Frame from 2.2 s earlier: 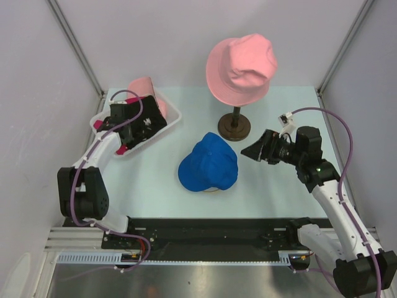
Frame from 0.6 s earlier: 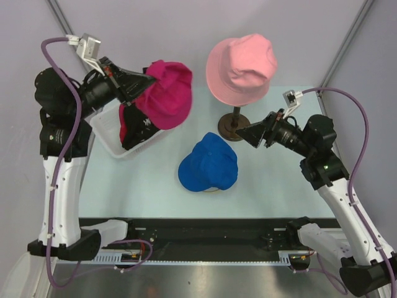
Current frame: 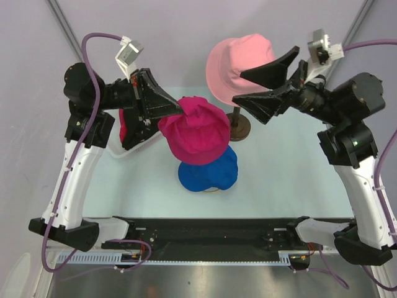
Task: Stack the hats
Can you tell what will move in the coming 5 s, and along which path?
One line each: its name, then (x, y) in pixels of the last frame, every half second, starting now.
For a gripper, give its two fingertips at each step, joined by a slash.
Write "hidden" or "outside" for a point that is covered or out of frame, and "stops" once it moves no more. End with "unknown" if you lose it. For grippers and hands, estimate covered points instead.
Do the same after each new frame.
magenta baseball cap: (195, 130) (194, 142) (194, 149) (193, 151) (186, 142) (179, 131) (183, 140) (193, 156) (207, 158) (208, 162) (208, 163)
robot's left gripper: (185, 108)/(185, 108) (188, 122)/(188, 122) (187, 125)/(187, 125) (189, 123)/(188, 125) (146, 102)/(161, 109) (144, 130)/(159, 130) (122, 145)/(142, 136) (128, 144)/(147, 136) (164, 140)/(182, 140) (188, 146)/(202, 148) (195, 143)/(196, 143)
robot's right gripper: (232, 95)/(239, 73) (192, 122)/(196, 105) (198, 121)/(200, 100) (192, 126)/(192, 126) (176, 116)/(176, 116) (172, 101)/(172, 101) (175, 117)/(175, 117) (187, 133)/(187, 133) (214, 137)/(214, 137) (221, 142)/(221, 142) (225, 144)/(225, 144)

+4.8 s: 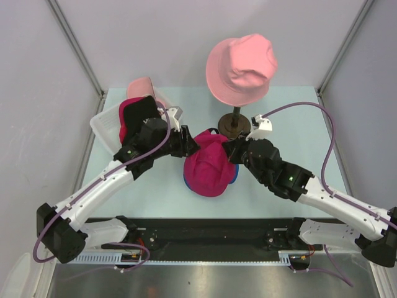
robot's left gripper: (191, 145)/(199, 146) (198, 138)/(198, 138) (201, 135)/(201, 135) (205, 136)/(205, 136) (205, 136)/(205, 136) (205, 136)/(205, 136) (206, 135)/(207, 135) (195, 123)/(212, 132) (185, 129)/(203, 136) (166, 158)/(183, 155) (177, 164)/(188, 161)
robot's right gripper: (224, 143)/(224, 143) (223, 144)/(232, 144) (235, 133)/(246, 132) (221, 141)/(229, 139) (222, 140)/(227, 139) (224, 137)/(224, 137) (236, 137)/(236, 137) (241, 146)/(241, 146) (241, 153)/(241, 153) (241, 157)/(241, 157) (241, 157)/(241, 157)

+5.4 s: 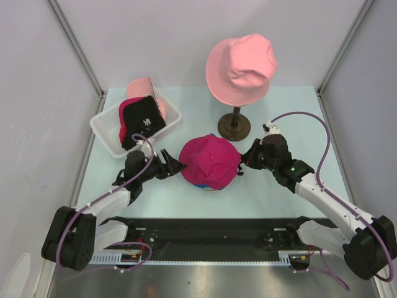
black baseball cap: (143, 121) (143, 121) (143, 121) (143, 121) (144, 123) (143, 124) (141, 124) (135, 119) (146, 101) (178, 74) (187, 75)
robot's left gripper: (176, 168)/(186, 165) (179, 169)/(188, 165) (166, 152)/(181, 147) (135, 128)/(157, 123) (141, 127)/(161, 125) (151, 112)/(165, 110) (151, 122)/(160, 120) (152, 119)/(152, 119) (141, 86)/(141, 86) (173, 83)/(173, 83) (182, 87)/(182, 87)
robot's right gripper: (242, 157)/(242, 157) (242, 162)/(242, 162) (243, 156)/(258, 159) (259, 143)/(274, 147) (256, 140)/(271, 144) (251, 139)/(266, 142) (249, 138)/(264, 141) (251, 137)/(266, 140) (251, 123)/(265, 126) (224, 122)/(236, 119) (212, 123)/(223, 120)

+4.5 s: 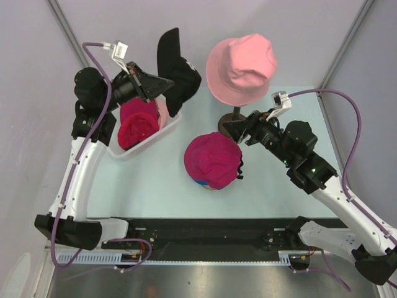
black baseball cap: (178, 74) (187, 74) (195, 76) (203, 83) (206, 91) (208, 133) (212, 147) (212, 148) (210, 151) (206, 154) (205, 158)
robot's left gripper: (172, 81)/(172, 81) (181, 87)/(181, 87) (190, 85)/(190, 85) (202, 93)/(202, 93) (202, 99)/(202, 99) (179, 111)/(184, 111) (191, 134)/(198, 132) (193, 141)/(195, 140) (189, 148)/(189, 148) (180, 154)/(180, 154) (181, 159)/(181, 159)
robot's right gripper: (224, 122)/(236, 120) (213, 123)/(224, 120) (219, 116)/(231, 111) (219, 109)/(233, 104) (224, 102)/(224, 102) (227, 117)/(227, 117) (225, 127)/(225, 127) (224, 127)/(224, 127) (229, 133)/(239, 127) (240, 145)/(253, 143) (237, 158)/(246, 158)

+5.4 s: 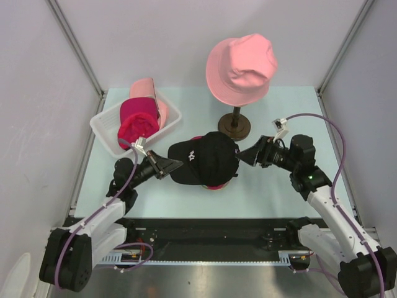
magenta mesh cap: (138, 123) (138, 123) (138, 123) (138, 123) (138, 123) (138, 123) (138, 123) (139, 123) (139, 124) (135, 123) (130, 118)
robot's left gripper: (181, 162)/(181, 162) (183, 163)/(183, 163) (182, 163)/(184, 160) (161, 164)/(175, 155) (174, 162)/(188, 154) (177, 161)/(191, 153) (156, 128)/(174, 121) (135, 128)/(155, 124) (139, 118)/(157, 115) (146, 123)/(155, 122) (142, 119)/(143, 119)
robot's right gripper: (237, 154)/(245, 154) (221, 145)/(232, 142) (212, 147)/(227, 143) (211, 149)/(226, 146) (225, 141)/(242, 140) (223, 151)/(237, 154) (231, 151)/(246, 154) (244, 147)/(260, 150) (247, 141)/(263, 145) (249, 138)/(265, 143) (247, 137)/(263, 142)

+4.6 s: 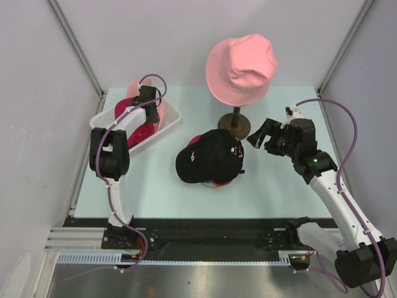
magenta mesh cap: (134, 122) (129, 116) (128, 108) (141, 96) (175, 98) (191, 100) (194, 101) (205, 121) (219, 147) (210, 142) (212, 156)
robot's left gripper: (148, 122)/(152, 122) (140, 117)/(141, 116) (132, 105)/(132, 104) (137, 93)/(137, 93) (176, 99)/(176, 99) (186, 104)/(186, 104) (188, 105)/(188, 105) (189, 116)/(191, 117) (183, 154)/(193, 156) (164, 152)/(178, 151) (151, 143)/(168, 141)
robot's right gripper: (249, 138)/(265, 143) (247, 137)/(263, 142) (245, 134)/(260, 137) (217, 131)/(231, 131) (205, 126)/(219, 125) (217, 111)/(229, 111) (211, 112)/(216, 112) (220, 112)/(220, 112) (219, 132)/(219, 132) (203, 122)/(203, 122) (201, 151)/(201, 151)

